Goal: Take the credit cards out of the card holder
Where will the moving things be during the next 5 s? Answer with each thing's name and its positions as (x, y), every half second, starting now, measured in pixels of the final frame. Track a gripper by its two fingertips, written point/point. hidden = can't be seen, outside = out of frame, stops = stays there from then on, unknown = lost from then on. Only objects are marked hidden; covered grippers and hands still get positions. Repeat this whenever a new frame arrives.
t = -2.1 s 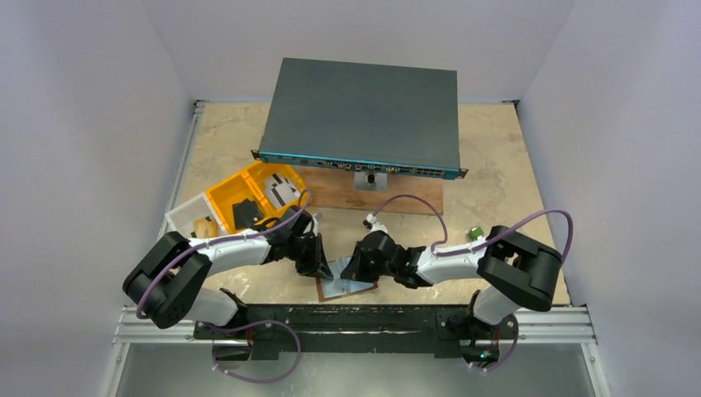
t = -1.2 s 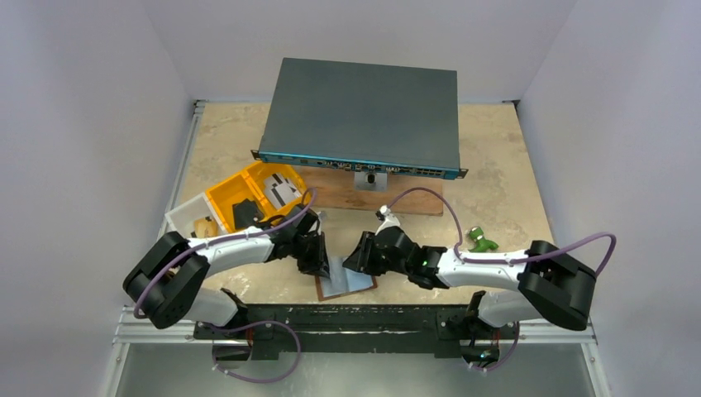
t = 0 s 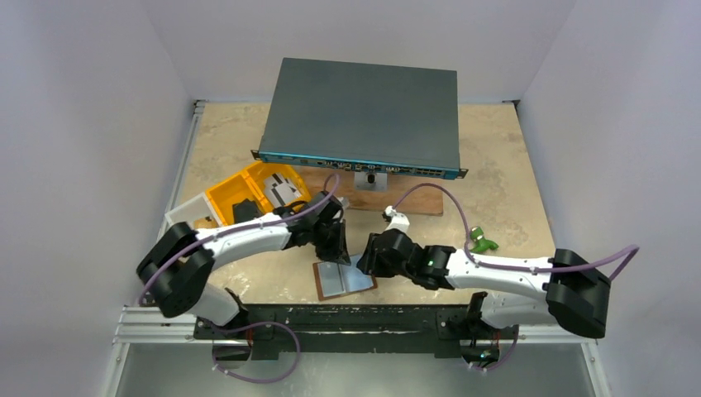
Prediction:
robot's left gripper: (350, 263)/(350, 263) (306, 262)/(310, 261) (301, 267)/(306, 266) (302, 269)/(307, 268) (310, 272)/(312, 272) (323, 277)/(323, 277) (328, 275)/(328, 275) (327, 274)/(327, 274) (332, 273)/(332, 273) (350, 270)/(350, 270) (358, 272)/(359, 272)
robot's right gripper: (358, 265)/(366, 265) (324, 275)/(341, 271) (324, 282)/(341, 277) (325, 283)/(338, 278) (331, 280)/(335, 279) (335, 280)/(338, 280) (336, 276)/(340, 276) (334, 275)/(344, 274) (342, 267)/(352, 267) (352, 262)/(363, 262) (363, 265)/(375, 266)

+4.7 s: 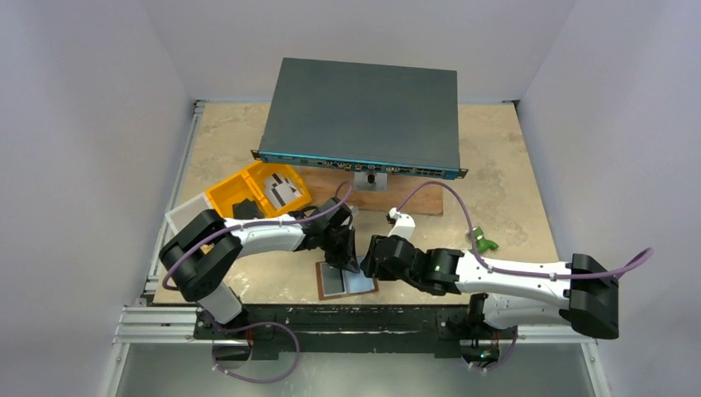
robot's left gripper: (358, 271)/(359, 271) (352, 264)/(353, 264) (320, 271)/(321, 271) (322, 272)/(323, 272) (323, 274)/(323, 274) (325, 275)/(325, 275) stops
robot's right gripper: (362, 264)/(373, 265) (362, 267)/(374, 267) (337, 271)/(348, 270) (328, 274)/(339, 273) (337, 276)/(347, 276) (336, 274)/(345, 275) (345, 275)/(348, 276) (350, 277)/(352, 278) stops

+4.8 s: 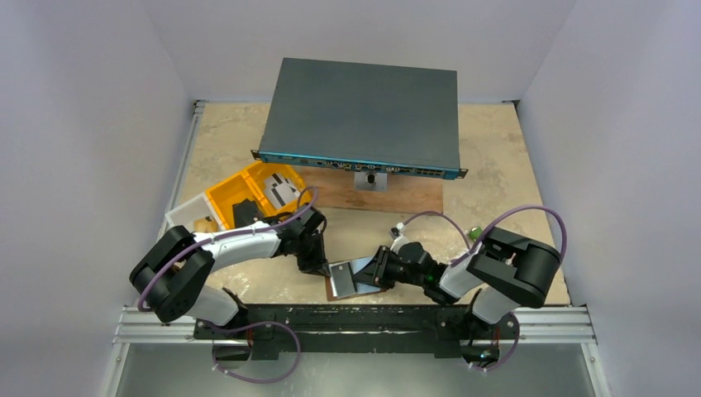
black credit card: (344, 279) (346, 279) (347, 279) (347, 279) (347, 279) (347, 279) (356, 276) (363, 271) (366, 268) (351, 255) (344, 252)
robot's left gripper: (329, 275)/(329, 275) (329, 275)/(329, 275) (329, 275)/(329, 275) (329, 275)/(329, 275) (329, 275)/(329, 275) (329, 275)/(329, 275) (329, 274)/(329, 274) (327, 273)/(327, 273) (321, 264)/(330, 262) (329, 257)/(340, 255) (334, 254)/(343, 252)
robot's right gripper: (354, 277)/(355, 278) (352, 279)/(352, 279) (357, 277)/(357, 277) (360, 276)/(361, 277) (357, 276)/(359, 277) (355, 277)/(355, 278) (363, 274)/(363, 274) (371, 271)/(371, 271) (373, 266)/(373, 266) (359, 254)/(359, 254) (352, 252)/(352, 252)

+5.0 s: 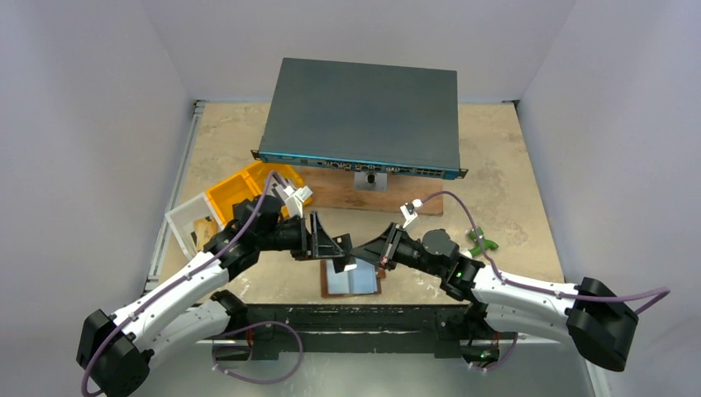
black credit card: (344, 252) (322, 249) (300, 245) (274, 237) (256, 219) (247, 212) stops
robot's left gripper: (334, 255)/(343, 252) (341, 252)/(341, 252) (329, 252)/(329, 252) (270, 238)/(270, 238) (247, 214)/(247, 214) (246, 197)/(246, 197) (236, 202)/(251, 189) (220, 212)/(241, 194) (260, 242)/(285, 232) (296, 274)/(319, 272) (313, 277)/(333, 275)
robot's right gripper: (351, 251)/(351, 251) (348, 251)/(348, 251) (342, 238)/(355, 246) (349, 238)/(368, 242) (357, 239)/(378, 240) (363, 240)/(385, 240) (365, 239)/(387, 240) (366, 238)/(389, 238) (366, 239)/(390, 240) (368, 246)/(393, 249) (369, 255)/(394, 259)

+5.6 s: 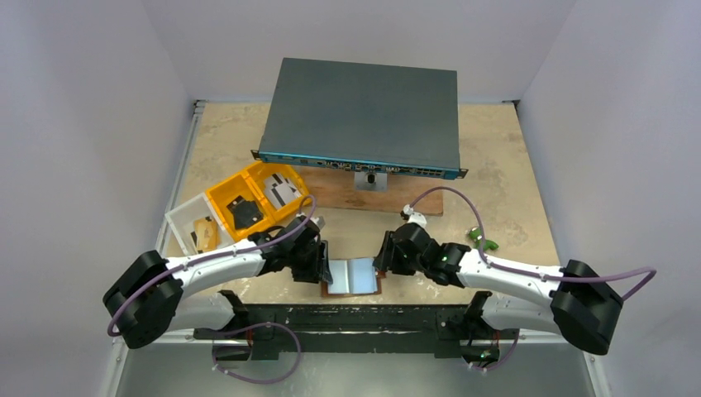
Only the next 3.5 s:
robot's left gripper: (320, 281)/(331, 280) (327, 282)/(331, 281) (330, 275)/(334, 275) (339, 269)/(351, 268) (351, 269)/(364, 266) (351, 270)/(365, 266) (345, 264)/(362, 262) (320, 239)/(348, 241)
robot's right gripper: (375, 263)/(386, 264) (375, 266)/(384, 267) (371, 266)/(379, 267) (366, 268)/(374, 269) (366, 271)/(373, 272) (373, 267)/(381, 268) (374, 259)/(382, 260) (372, 242)/(382, 244)

